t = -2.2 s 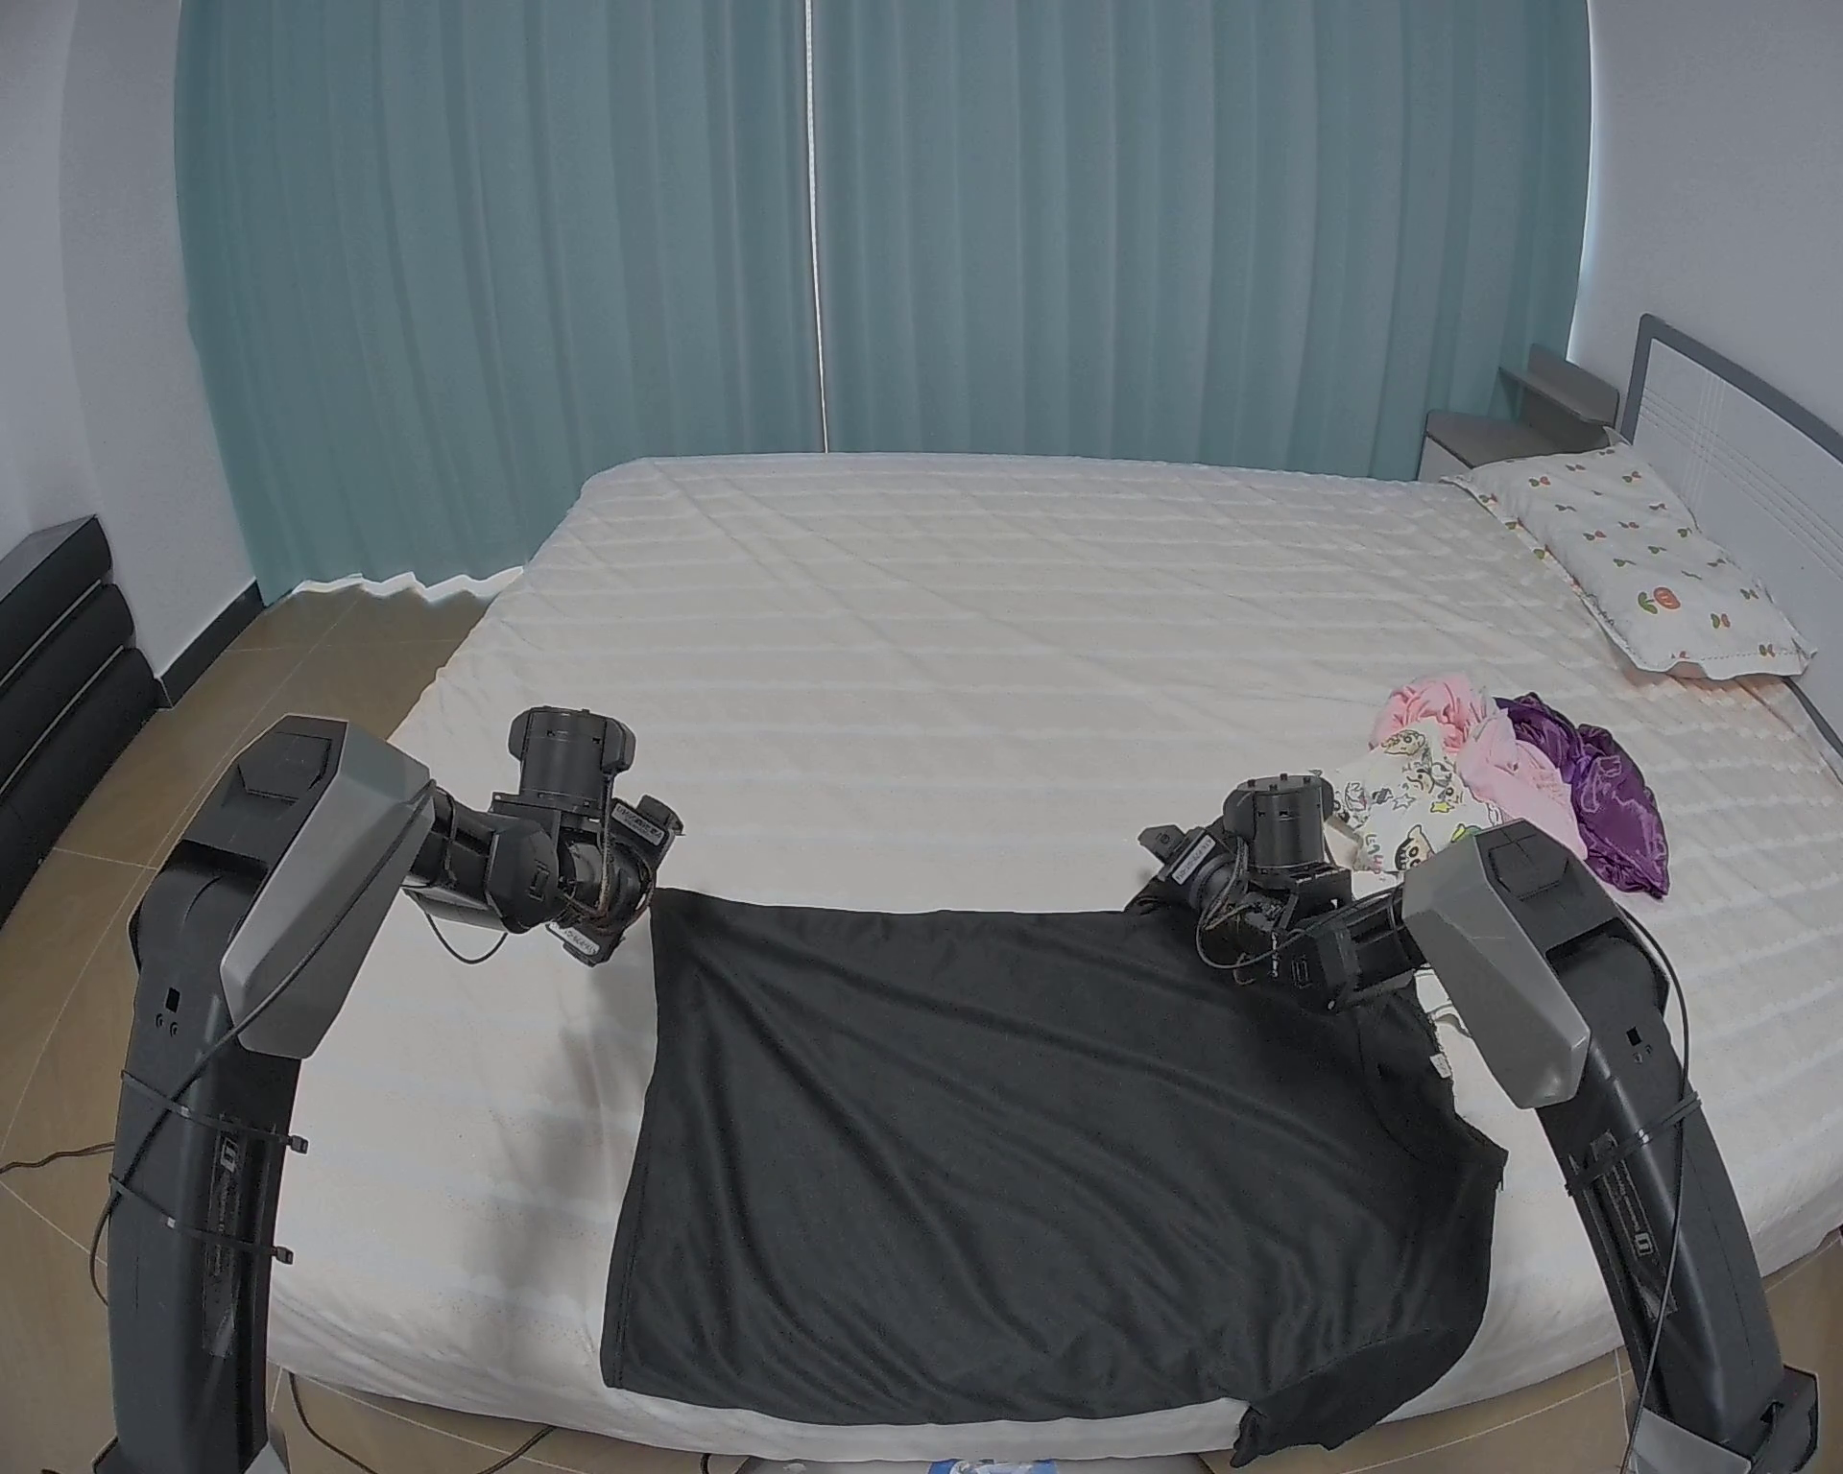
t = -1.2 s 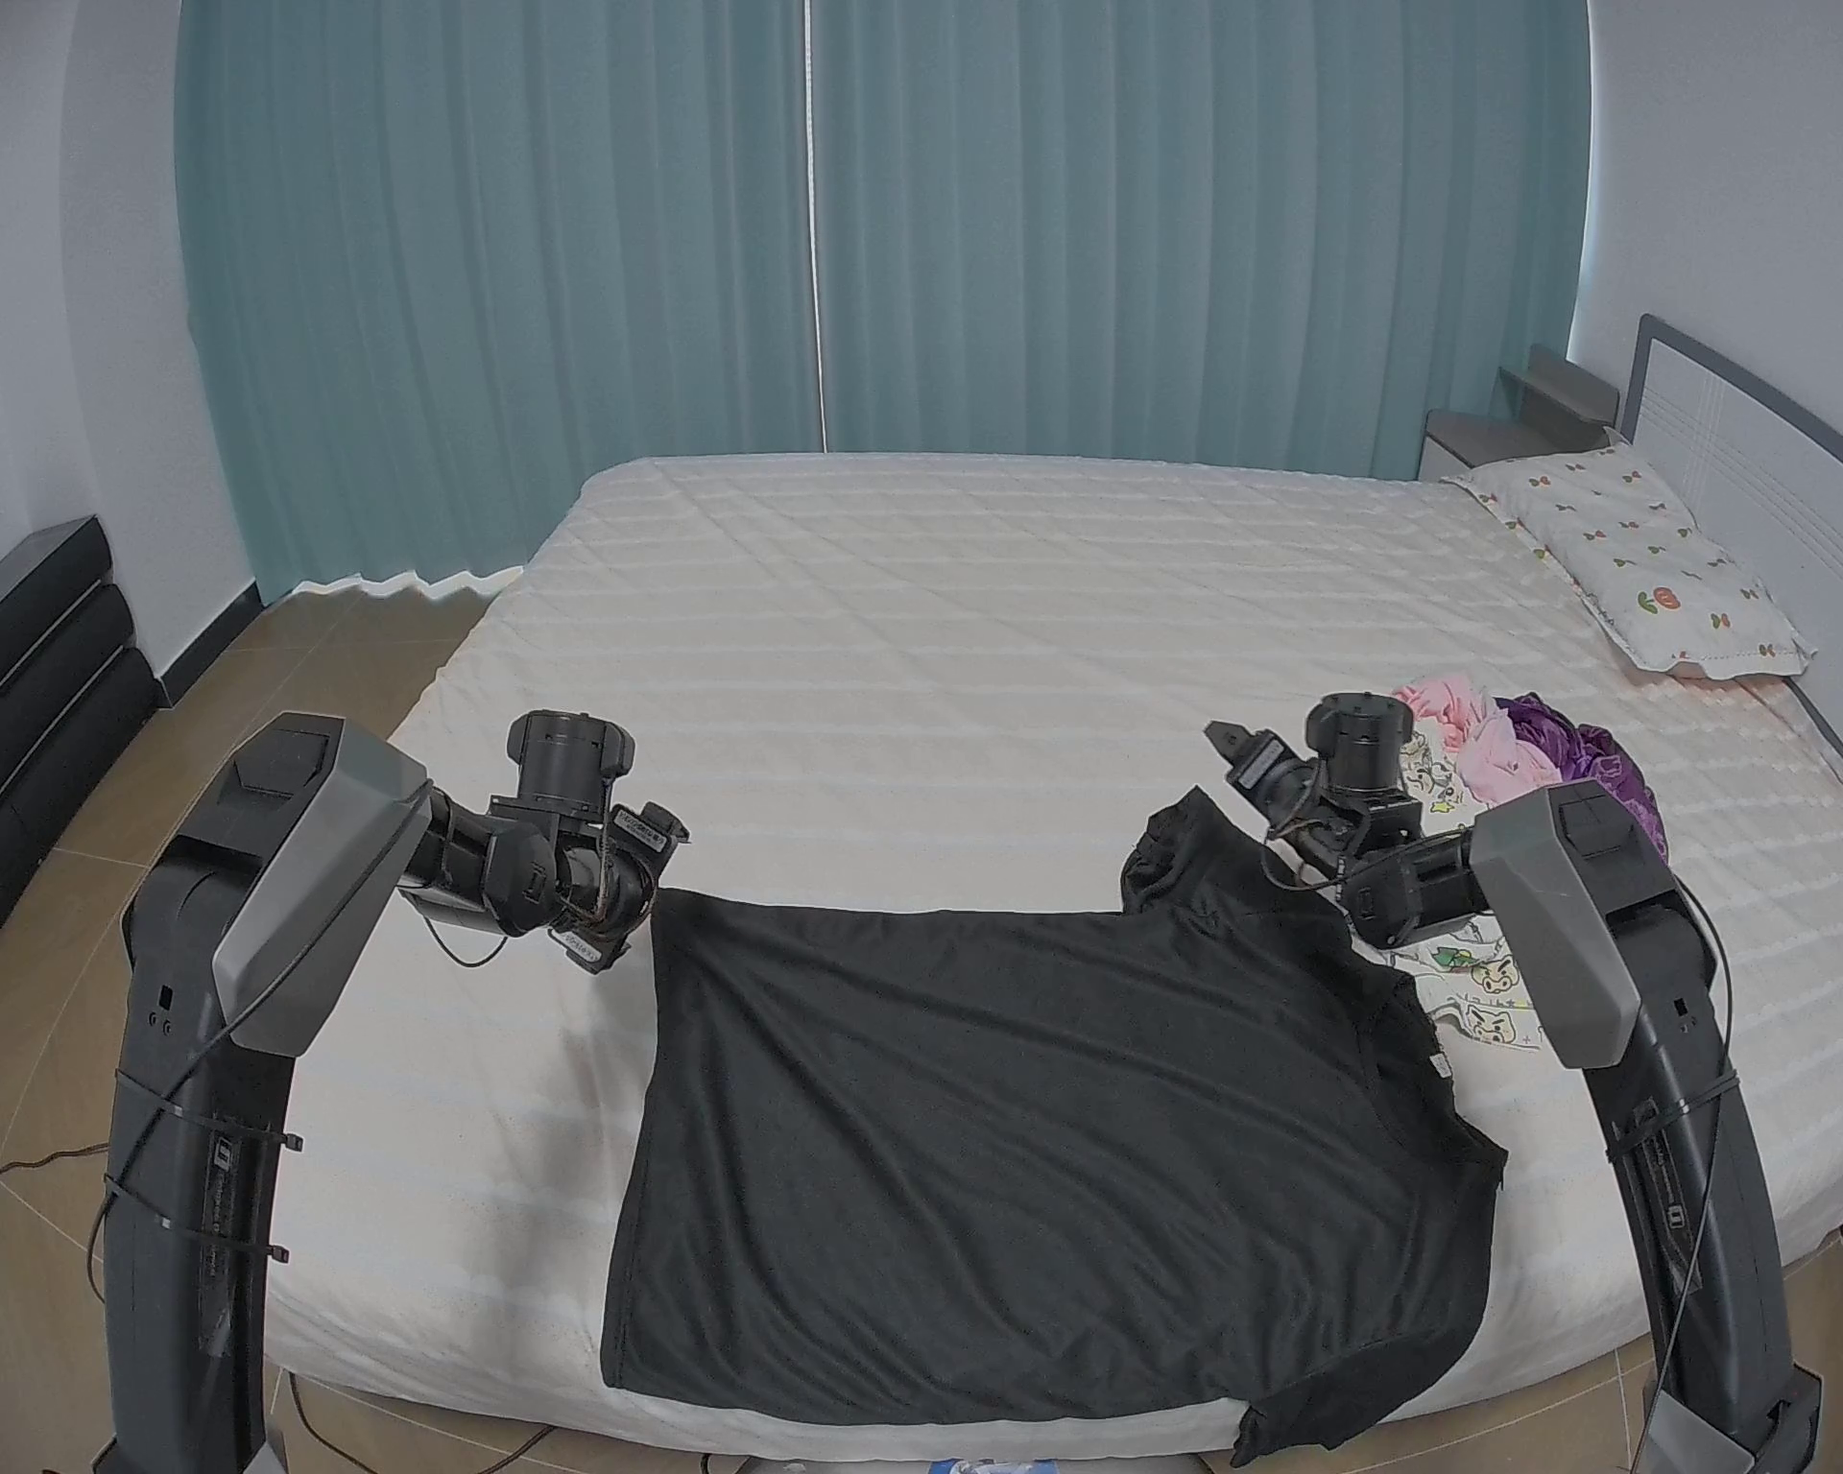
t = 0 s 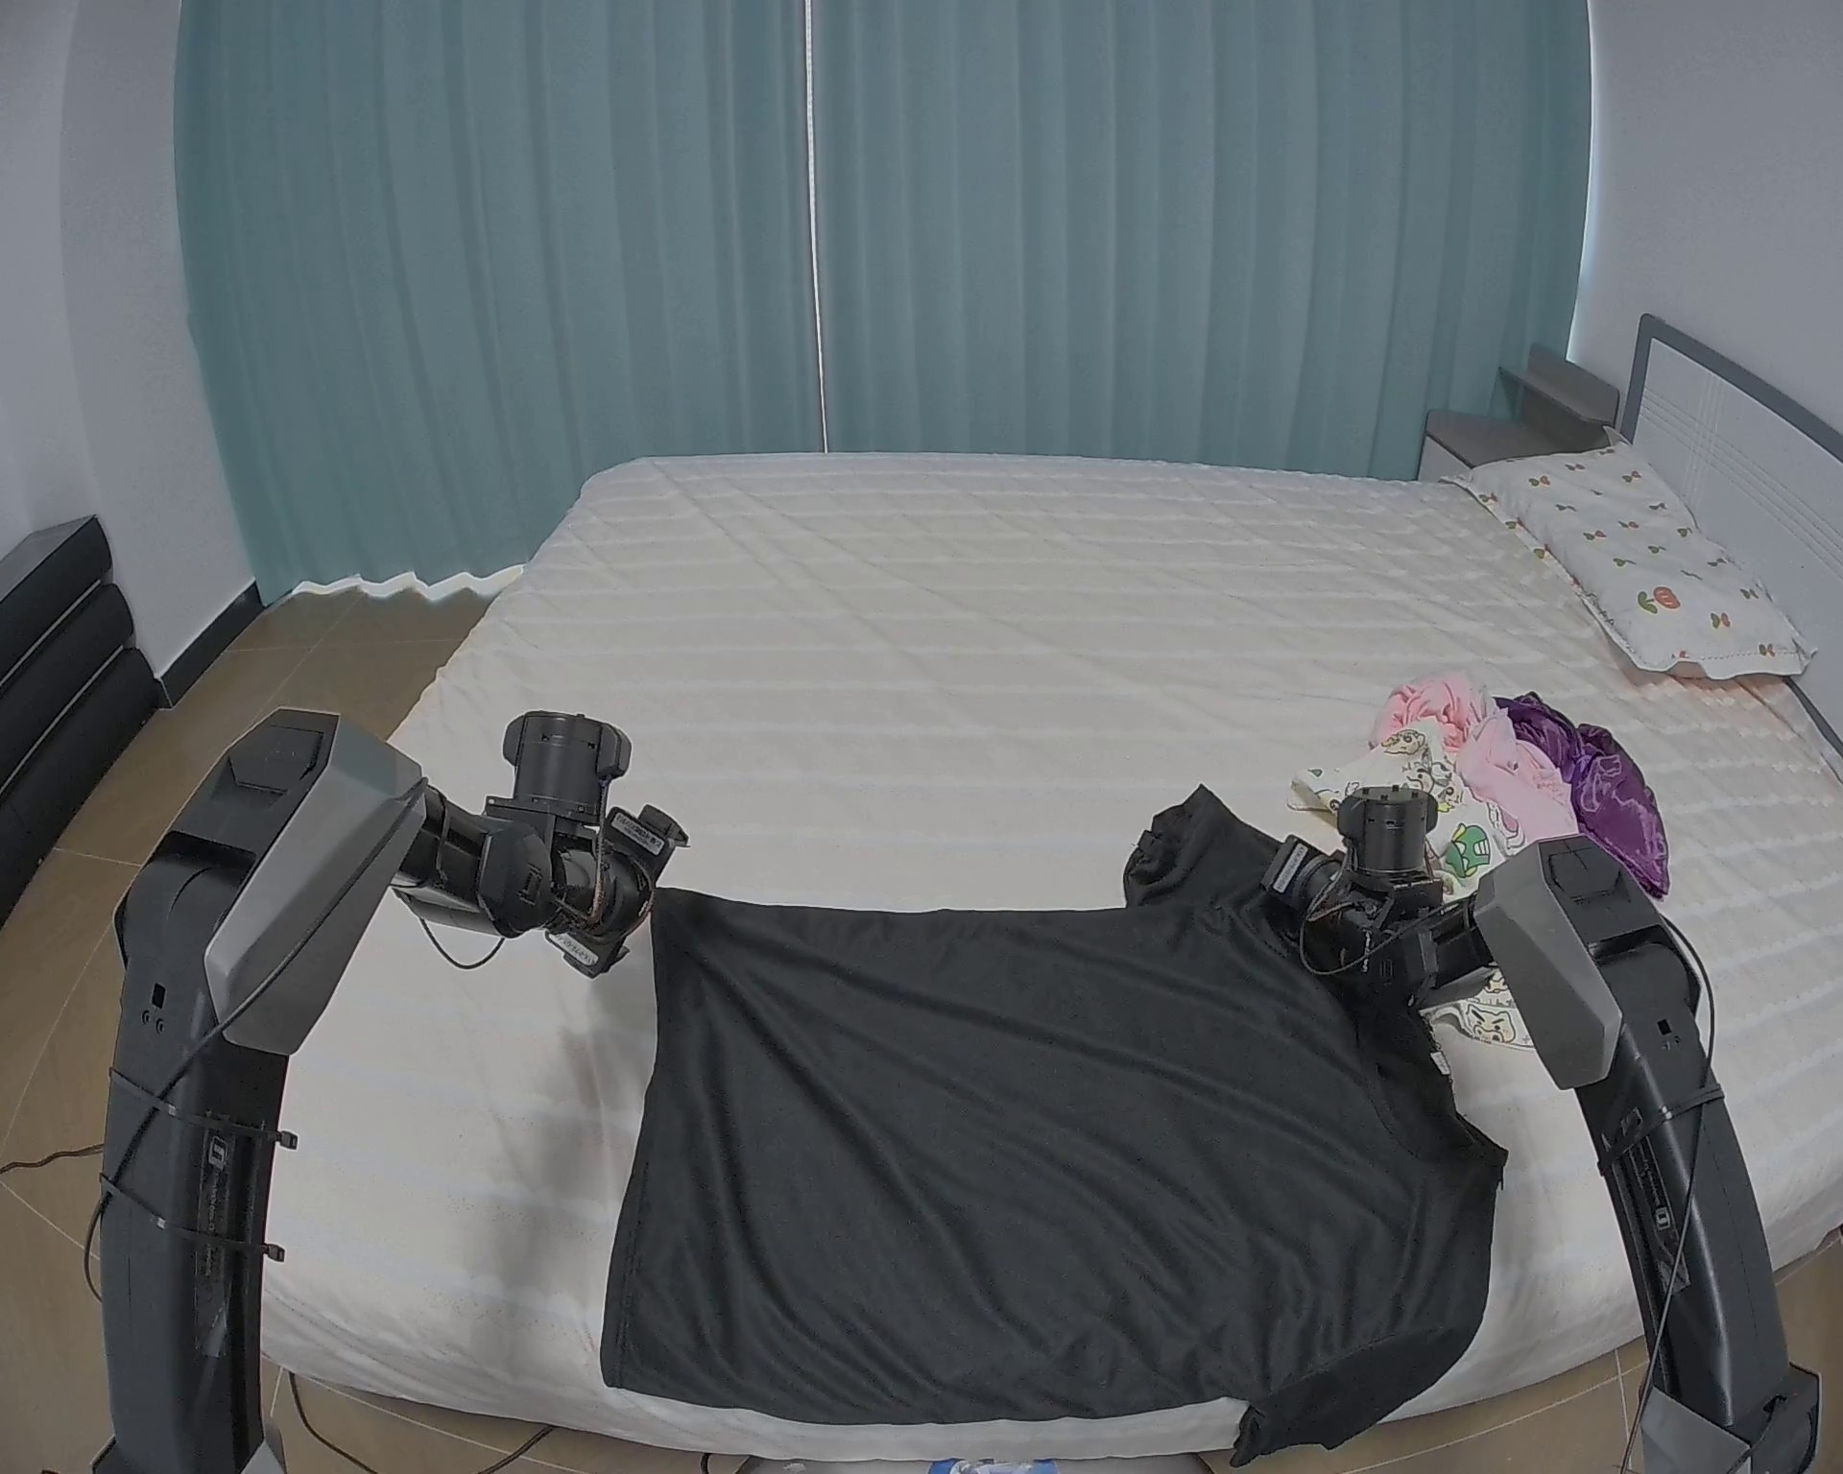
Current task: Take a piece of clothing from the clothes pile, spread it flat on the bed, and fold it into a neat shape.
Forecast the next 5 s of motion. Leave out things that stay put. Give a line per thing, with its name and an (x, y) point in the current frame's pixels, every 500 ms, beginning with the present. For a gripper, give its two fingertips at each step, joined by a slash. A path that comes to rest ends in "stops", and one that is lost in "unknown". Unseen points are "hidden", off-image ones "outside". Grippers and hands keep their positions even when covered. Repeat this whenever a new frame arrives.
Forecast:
black T-shirt: (1057, 1149) (1062, 1141) (1070, 1133) (1070, 1135) (1069, 1139) (1068, 1117) (1063, 1088) stops
robot's left gripper: (628, 945)/(685, 843) (628, 944)/(685, 842) (629, 944)/(686, 843) (629, 949)/(687, 847) (633, 942)/(694, 839) (623, 1040)/(697, 935) (574, 1230)/(683, 1164) (579, 1275)/(705, 1256) (599, 1295)/(726, 1278) (666, 1290)/(682, 1288) (650, 1260)/(657, 1259)
robot's right gripper: (1284, 853)/(1289, 855) (1317, 803)/(1321, 806) (1337, 752)/(1340, 755) (1296, 749)/(1352, 789) (1297, 801)/(1373, 852) (1344, 902)/(1426, 954) (1389, 960)/(1467, 1016) (1424, 992)/(1499, 1049) (1426, 999)/(1502, 1056) (1423, 1006)/(1497, 1063) (1435, 1043)/(1511, 1094)

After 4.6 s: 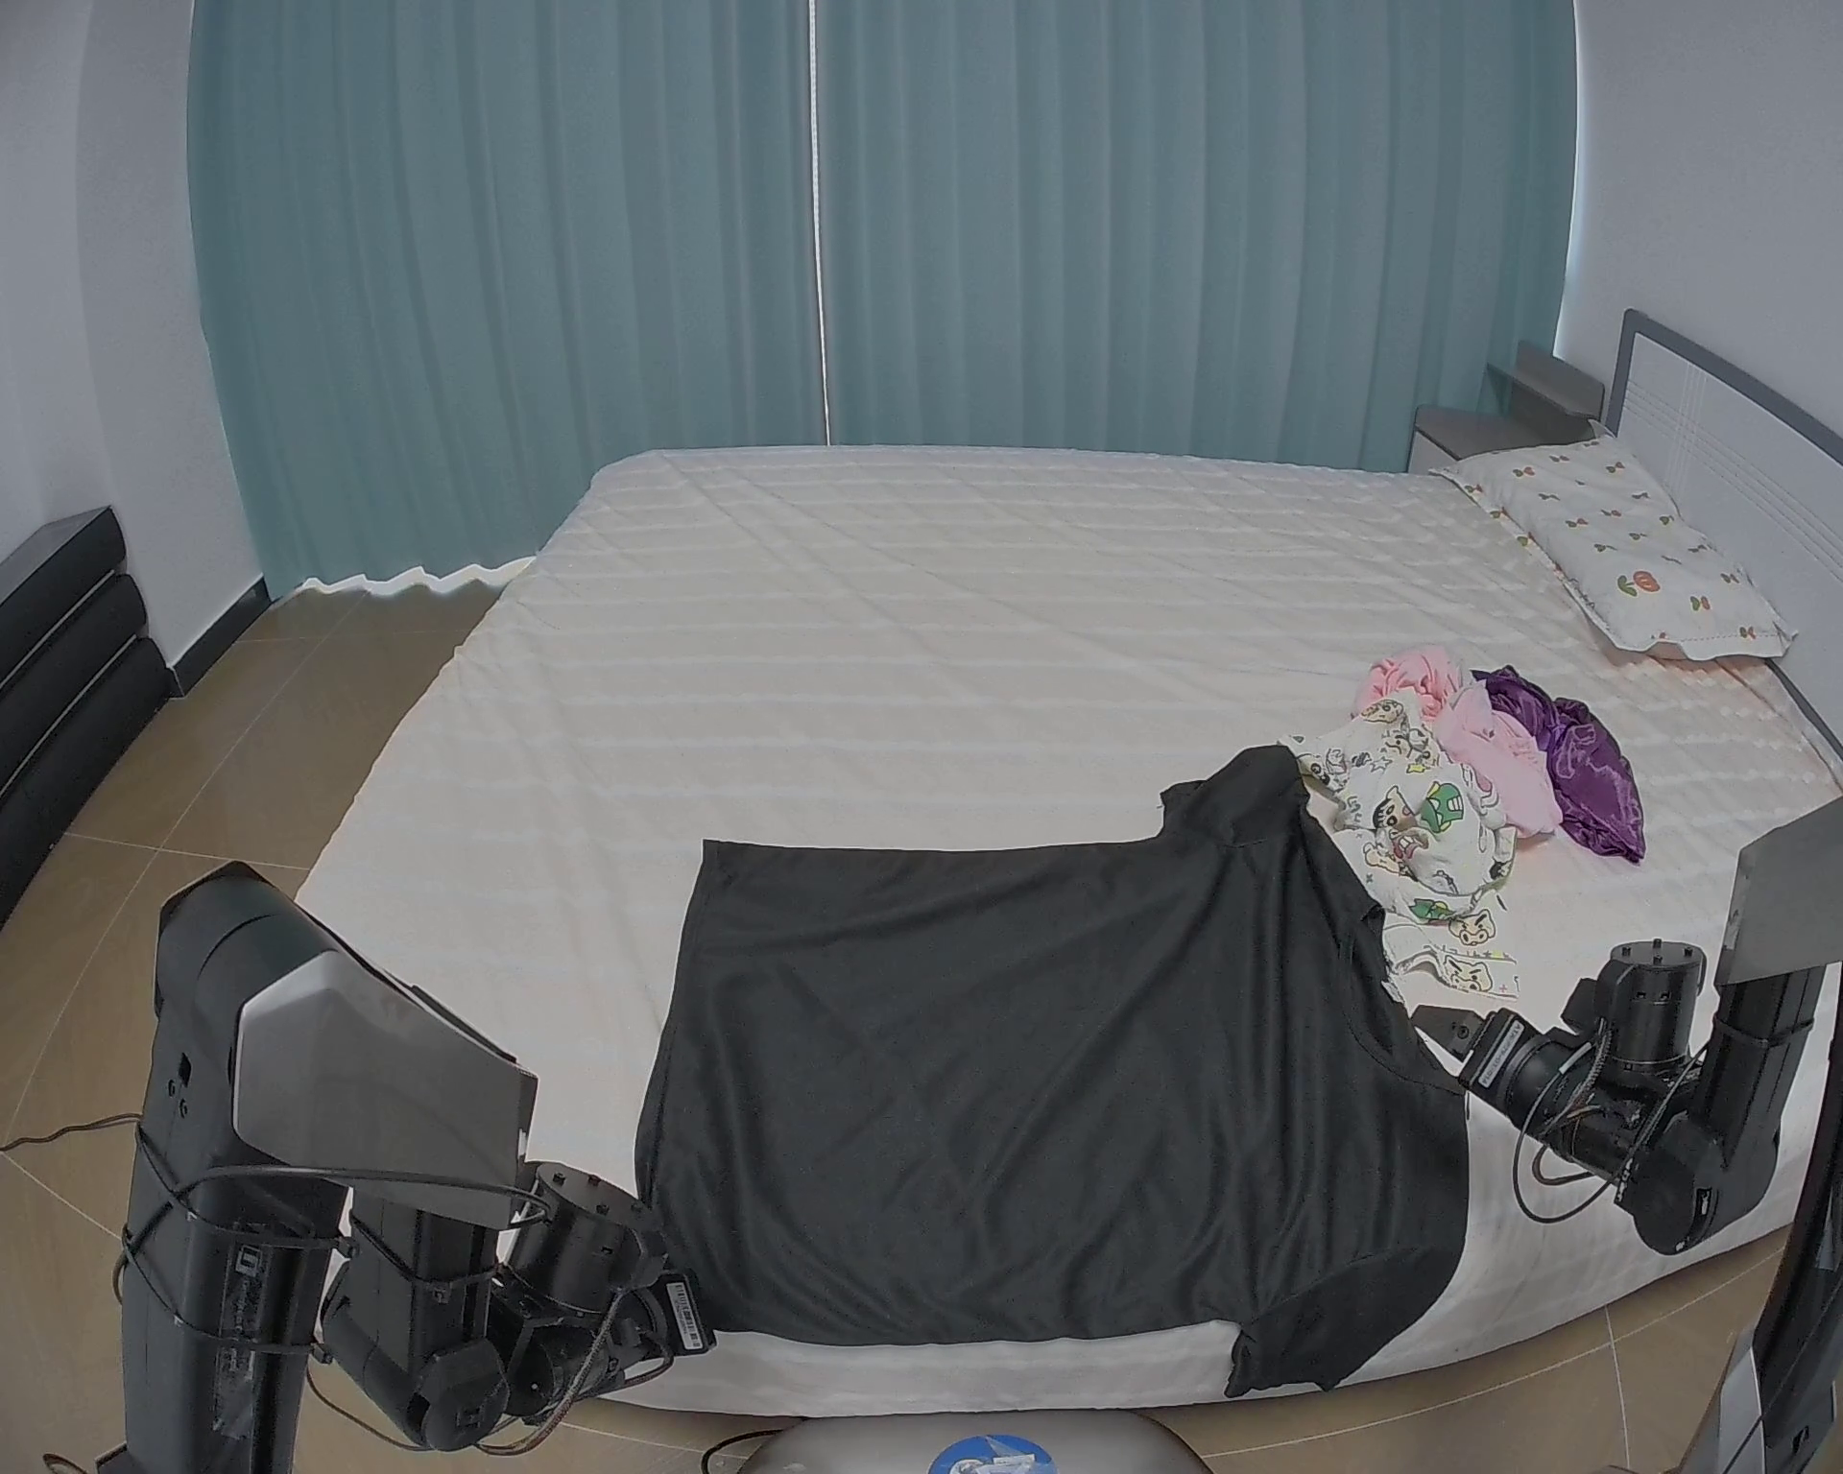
black T-shirt: (1063, 1083) (1066, 1081) (1069, 1078) (1071, 1076) (1073, 1073) (1072, 1063) (1067, 1046) stops
robot's left gripper: (669, 1292)/(676, 1292) (653, 1235)/(661, 1233) (653, 1188)/(659, 1185) (645, 1161)/(650, 1156) (631, 1148)/(636, 1143) (626, 1142)/(630, 1137) (608, 1120)/(613, 1115) stops
robot's right gripper: (1423, 1009)/(1497, 1066) (1443, 1061)/(1519, 1108) (1463, 1125)/(1540, 1159) (1433, 1141)/(1509, 1173) (1449, 1128)/(1476, 1140) (1456, 1056)/(1460, 1059) (1418, 928)/(1422, 930) (1378, 945)/(1452, 983) (1409, 1088)/(1487, 1115) (1369, 1171)/(1453, 1182) (1343, 1198)/(1426, 1206)

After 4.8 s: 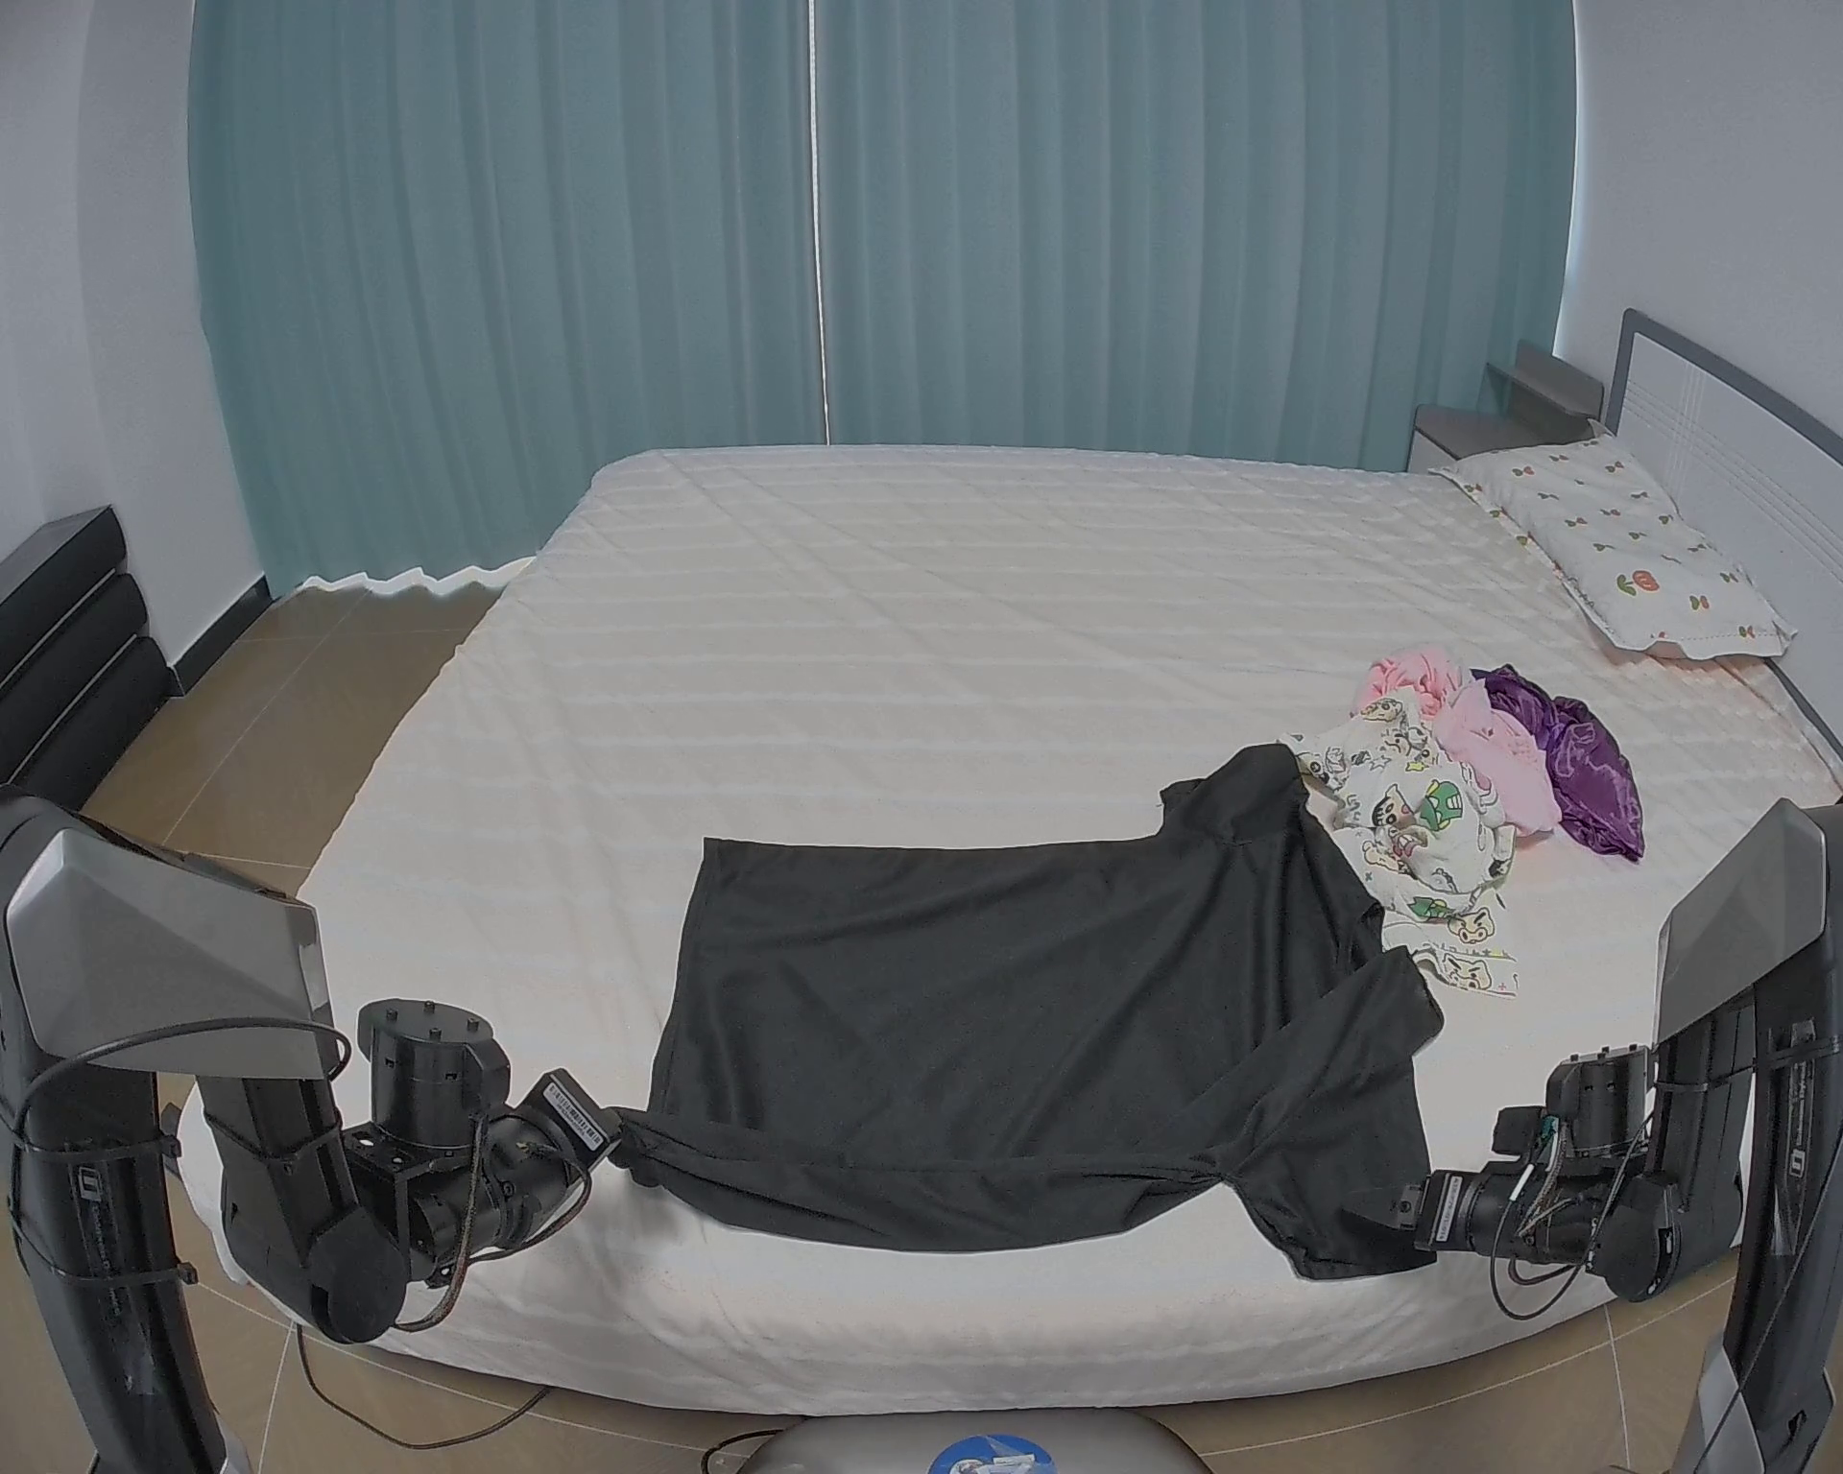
black T-shirt: (1063, 1039) (1066, 1043) (1071, 1045) (1075, 1055) (1080, 1062) (1080, 1076) (1083, 1096) (1082, 1090) (1080, 1059) stops
robot's left gripper: (612, 1122)/(616, 1117) (612, 1122)/(617, 1118) (606, 1120)/(611, 1115) (586, 1151)/(592, 1147) (570, 1196)/(576, 1193) (560, 1229)/(567, 1227) (551, 1278)/(559, 1278) (553, 1246)/(560, 1245) (579, 1155)/(586, 1154) (604, 1121)/(611, 1119) (615, 1096)/(622, 1094)
robot's right gripper: (1350, 1194)/(1437, 1202) (1394, 1224)/(1401, 1225) (1459, 1224)/(1463, 1225) (1514, 1246)/(1519, 1248) (1557, 1263)/(1562, 1264) (1566, 1296)/(1571, 1296) (1569, 1332)/(1574, 1331) (1575, 1252)/(1581, 1252) (1553, 1161)/(1558, 1161) (1513, 1096)/(1518, 1097) (1473, 1053)/(1479, 1054)

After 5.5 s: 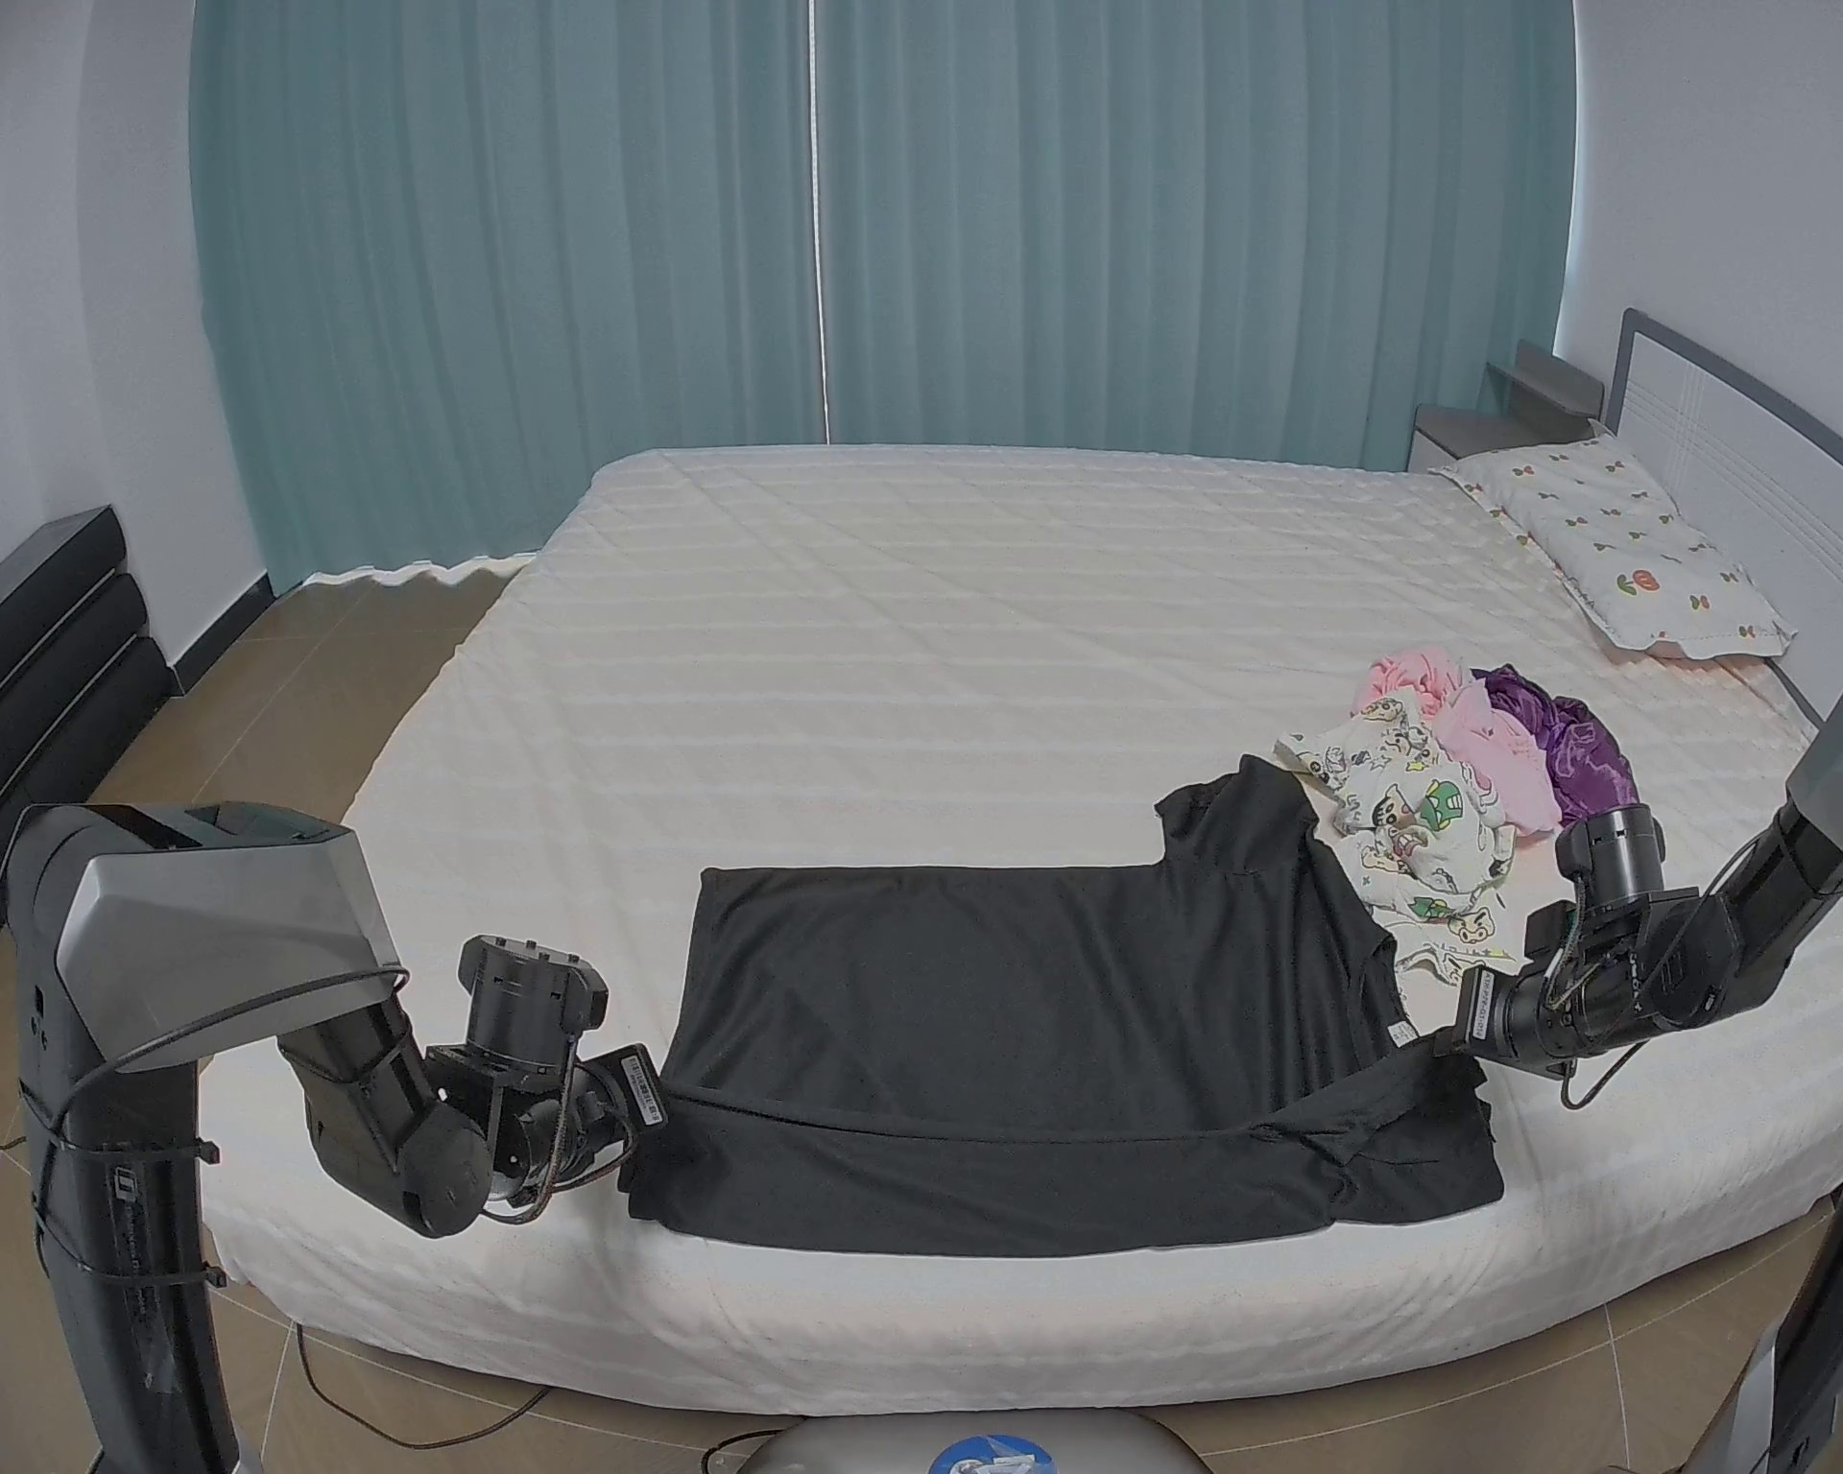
robot's left gripper: (628, 1087)/(634, 1085) (645, 1067)/(652, 1064) (604, 1100)/(706, 1052) (567, 1121)/(658, 1041) (545, 1145)/(620, 1053) stops
robot's right gripper: (1444, 1035)/(1449, 1037) (1443, 1033)/(1448, 1035) (1386, 1002)/(1466, 1059) (1386, 1001)/(1449, 1098) (1351, 1019)/(1416, 1113) (1368, 996)/(1422, 1096) (1374, 994)/(1423, 1087) (1404, 1041)/(1407, 1046) (1387, 989)/(1455, 1065) stops

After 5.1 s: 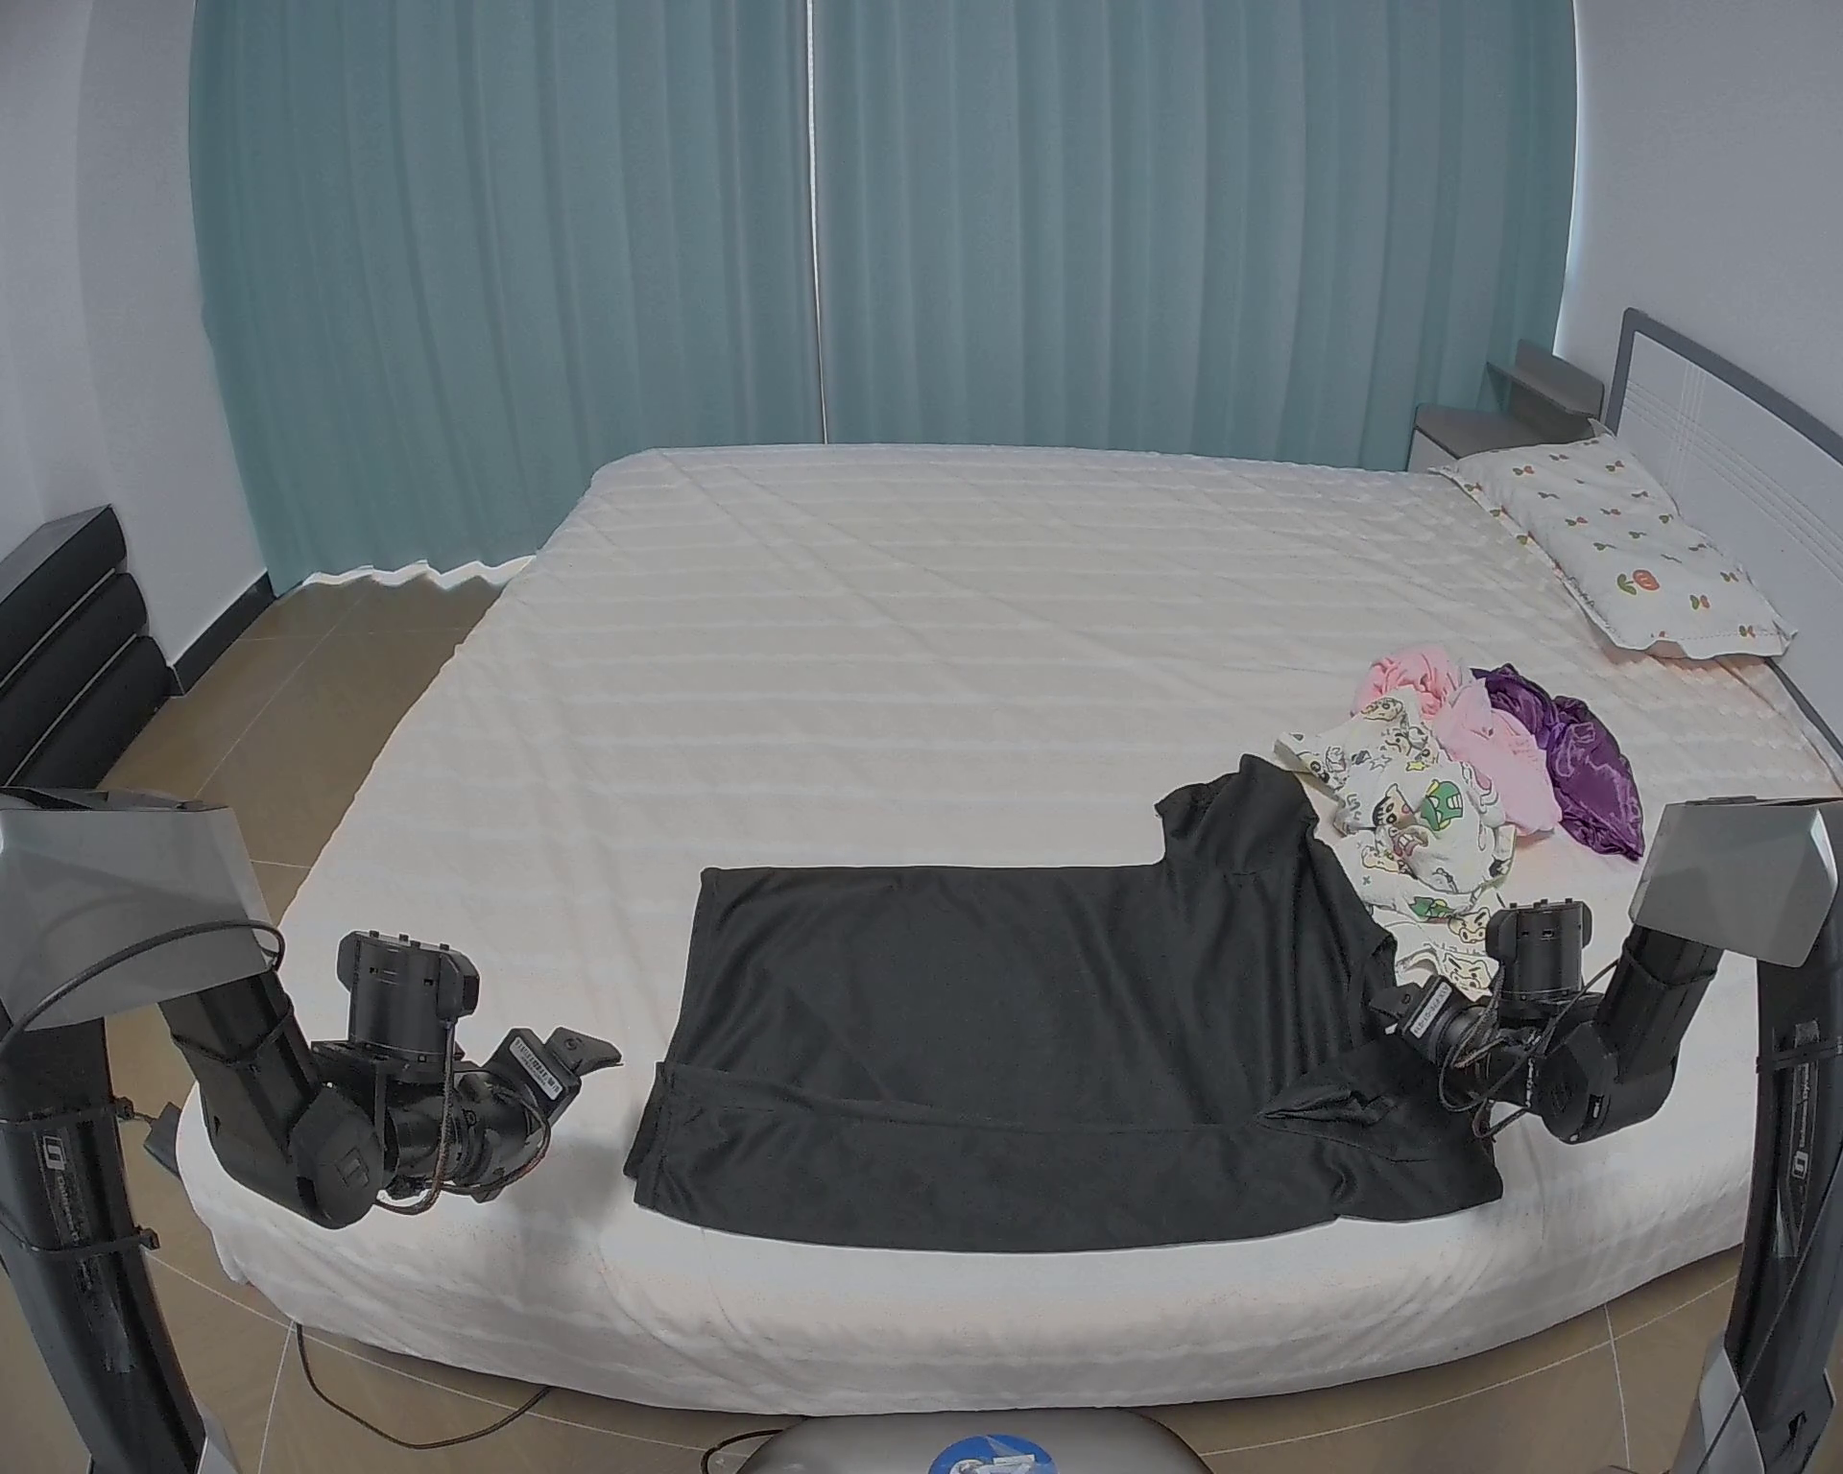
robot's right gripper: (1388, 1000)/(1439, 1046) (1421, 1029)/(1425, 1032) (1442, 1034)/(1446, 1038) (1446, 1012)/(1451, 1017) (1468, 1043)/(1473, 1048) (1432, 1117)/(1533, 1171) (1405, 1067)/(1493, 1127) (1393, 1082)/(1471, 1129) (1439, 1111)/(1444, 1114) (1442, 1072)/(1464, 1088) (1435, 985)/(1503, 1054)

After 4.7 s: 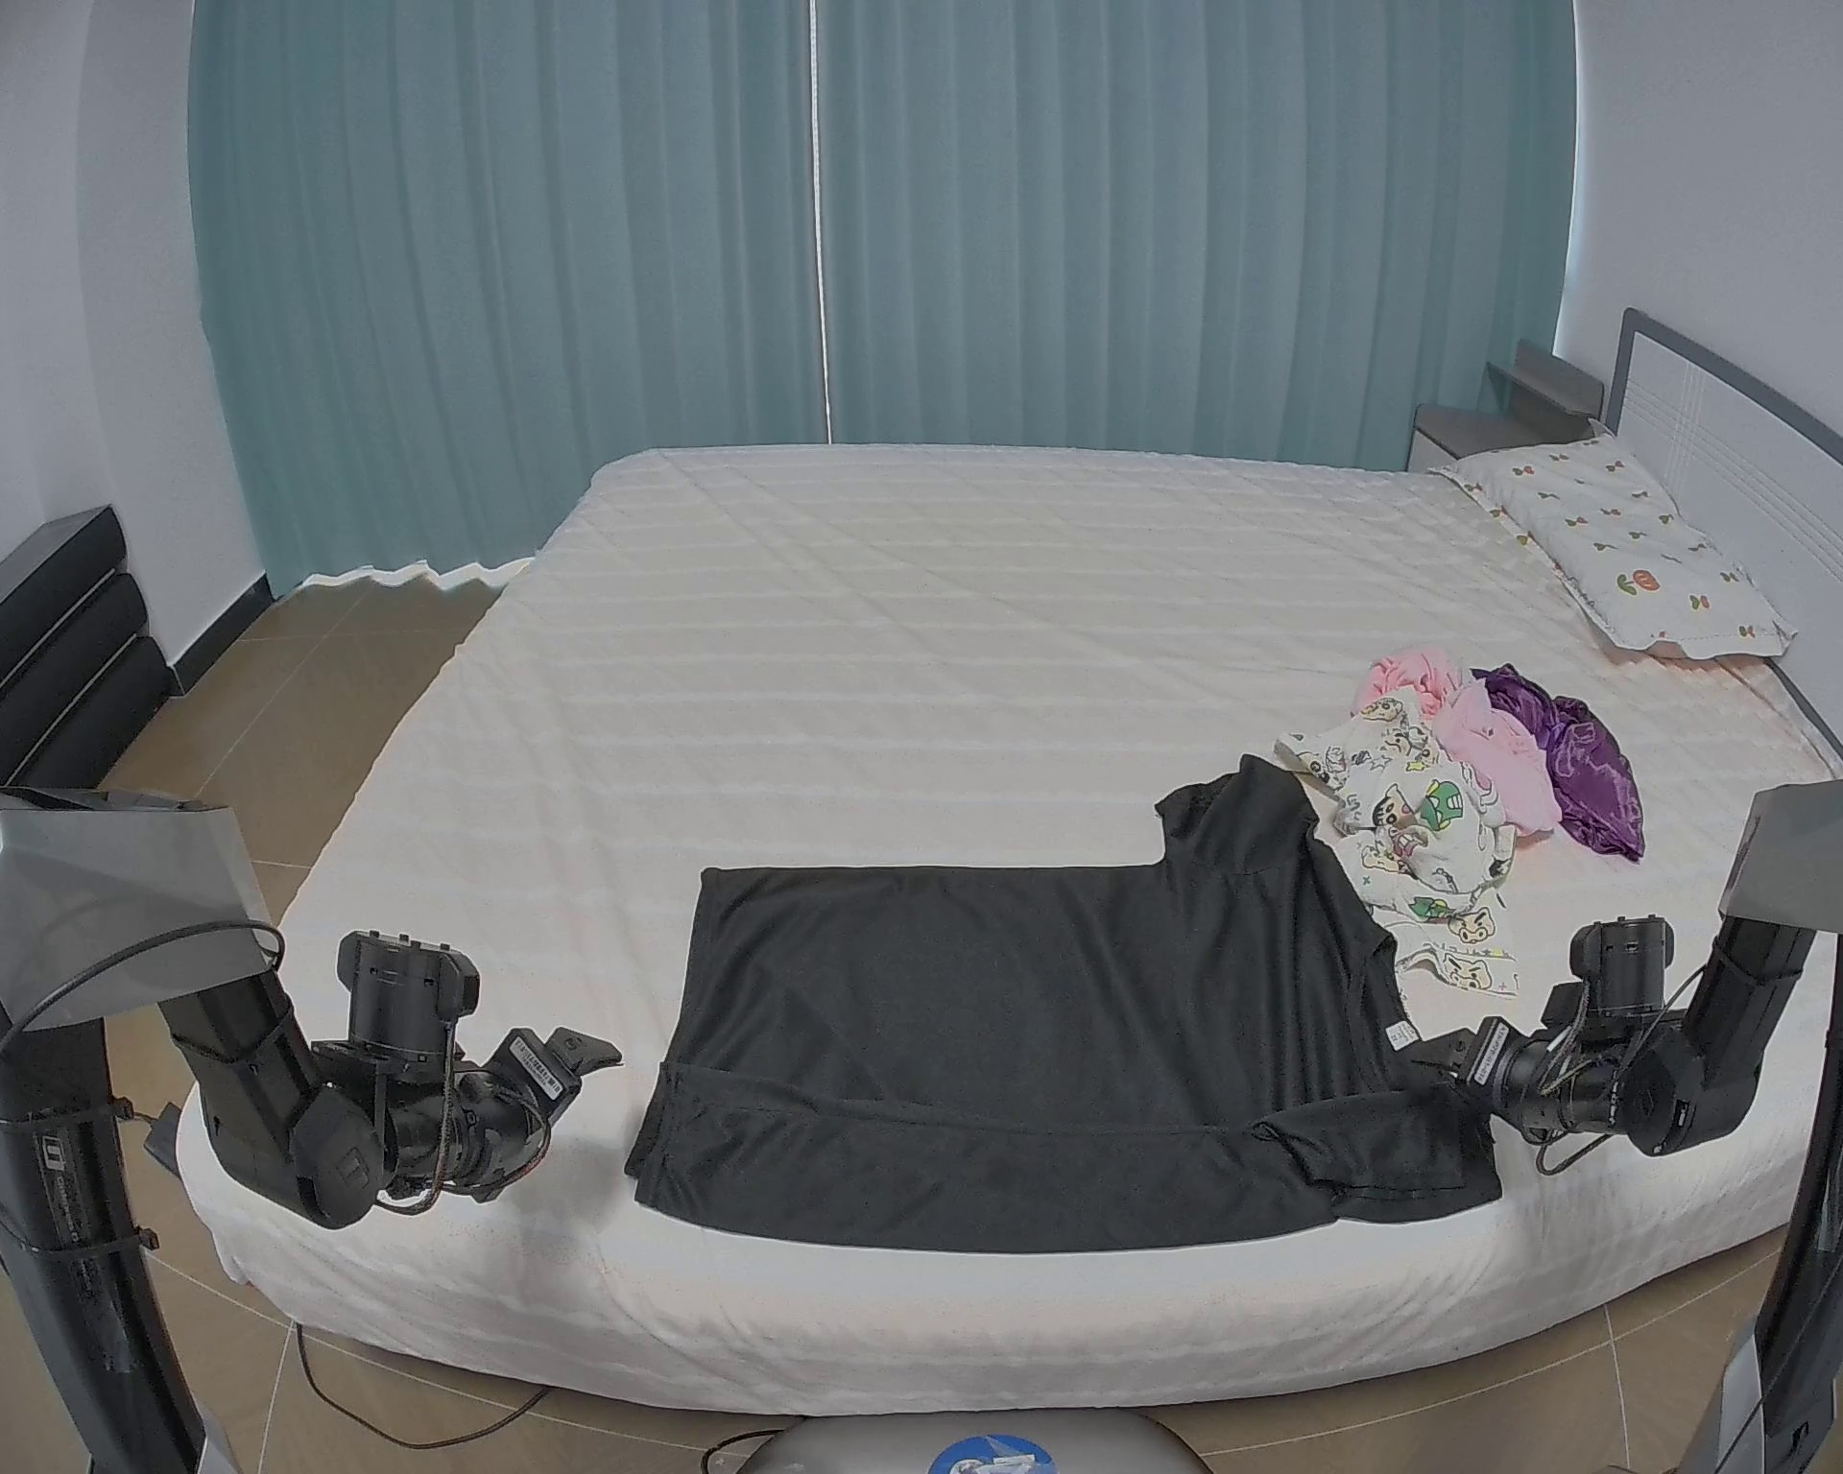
black T-shirt: (1068, 1039) (1068, 1039) (1051, 1036) (1031, 1047) (1020, 1066) (1022, 1091) stops
robot's left gripper: (542, 1148)/(618, 1056) (556, 1147)/(633, 1056) (571, 1140)/(647, 1045) (556, 1096)/(627, 995) (557, 1060)/(627, 958) (582, 974)/(660, 882) (620, 928)/(706, 863) (629, 926)/(716, 872) (664, 922)/(700, 902) (645, 899)/(651, 896) (630, 887)/(636, 884)
robot's right gripper: (1420, 1039)/(1490, 1091) (1441, 973)/(1508, 1044) (1420, 972)/(1489, 1041) (1400, 963)/(1470, 1034) (1369, 956)/(1441, 1025) (1365, 953)/(1438, 1021) (1350, 937)/(1425, 1003) (1338, 931)/(1413, 996) (1312, 904)/(1390, 969) (1283, 831)/(1365, 890) (1220, 822)/(1304, 869)

